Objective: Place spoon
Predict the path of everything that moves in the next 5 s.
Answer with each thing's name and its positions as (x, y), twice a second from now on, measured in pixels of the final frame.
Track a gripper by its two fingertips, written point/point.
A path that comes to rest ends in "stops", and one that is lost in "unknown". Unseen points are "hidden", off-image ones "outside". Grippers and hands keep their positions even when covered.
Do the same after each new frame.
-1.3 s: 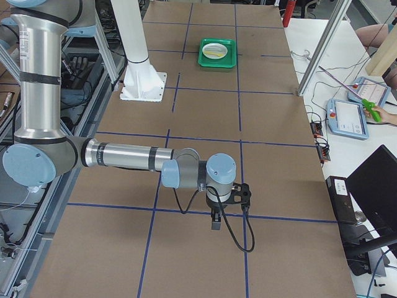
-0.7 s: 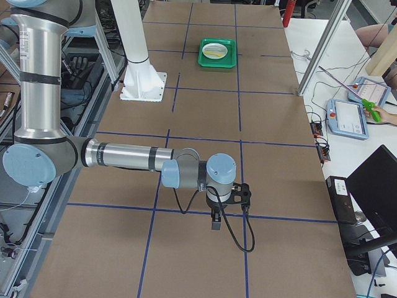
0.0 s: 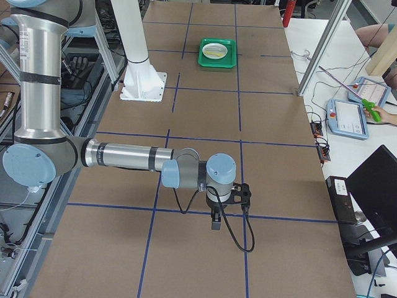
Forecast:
robot's left gripper: outside (231, 15)/(230, 19) (228, 38)/(226, 43) (221, 49)/(219, 53) (217, 52)/(215, 56) (217, 53)/(214, 56) (215, 54)/(213, 57) (214, 55)/(212, 58) stops

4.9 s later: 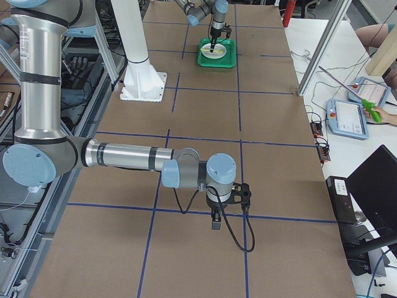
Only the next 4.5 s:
yellow plastic spoon: (212, 50) (214, 57) (216, 62) stops
robot's left gripper: (211, 54)/(211, 56) (215, 61)/(215, 62) (215, 63)/(215, 65) (221, 56)/(221, 60) (237, 31)/(238, 33) (234, 10)/(233, 12) outside outside stops

